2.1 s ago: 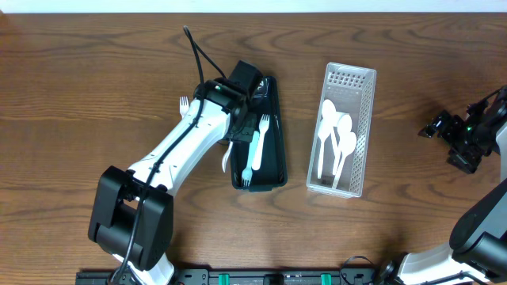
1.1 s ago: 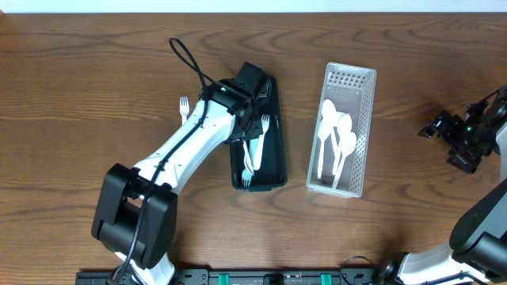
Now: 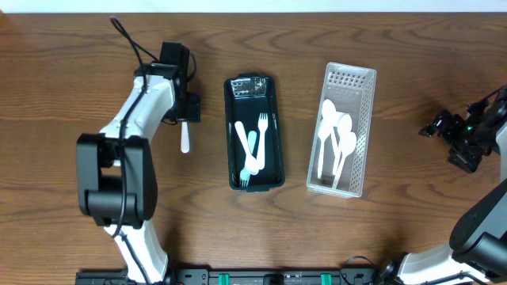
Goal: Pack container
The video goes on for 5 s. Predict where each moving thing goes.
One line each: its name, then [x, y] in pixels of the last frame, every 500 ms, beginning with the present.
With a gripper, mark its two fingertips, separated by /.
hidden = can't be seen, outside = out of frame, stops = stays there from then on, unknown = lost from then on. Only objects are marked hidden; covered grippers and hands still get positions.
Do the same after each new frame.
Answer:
white plastic fork: [185, 124] [184, 125] [181, 124] [190, 115] [246, 125] [253, 129] stops
white perforated basket with spoons: [341, 130] [341, 130] [341, 130] [341, 130] [341, 130] [341, 130] [341, 130] [341, 130] [336, 130] [328, 130] [321, 131]
robot's left gripper: [166, 116]/[191, 117] [174, 121]/[190, 122] [180, 129]/[182, 129] [184, 94]/[186, 93] [249, 120]/[251, 119] [241, 124]/[265, 122] [169, 101]/[201, 92] [151, 144]/[179, 137] [152, 148]/[179, 140] [153, 148]/[180, 140] [107, 133]/[146, 121]
robot's right gripper: [420, 132]/[448, 158] [420, 132]/[448, 158] [419, 133]/[447, 160] [419, 133]/[447, 160] [420, 131]/[448, 157] [421, 130]/[448, 157] [429, 123]/[429, 123] [376, 113]/[376, 113] [346, 115]/[346, 115] [333, 111]/[333, 111] [396, 86]/[396, 86]

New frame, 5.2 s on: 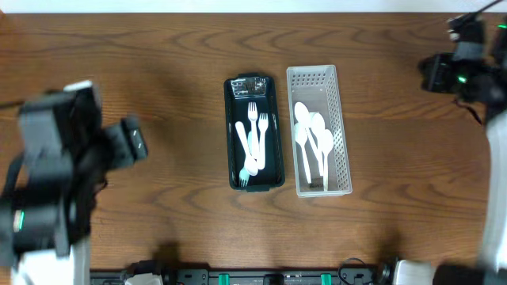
robot's left gripper: [87, 140]/[135, 129] [60, 181]/[118, 165] [59, 181]/[118, 166] [59, 181]/[118, 166] [59, 181]/[118, 166] [59, 181]/[118, 166] [59, 181]/[118, 166] [59, 181]/[118, 166] [70, 179]/[126, 166] [118, 165]/[161, 158] [130, 173]/[170, 167]
robot's right gripper: [423, 63]/[425, 63] [434, 96]/[497, 91] [420, 143]/[481, 140] [413, 159]/[470, 157] [404, 175]/[465, 165] [365, 178]/[409, 172] [358, 180]/[399, 174] stops

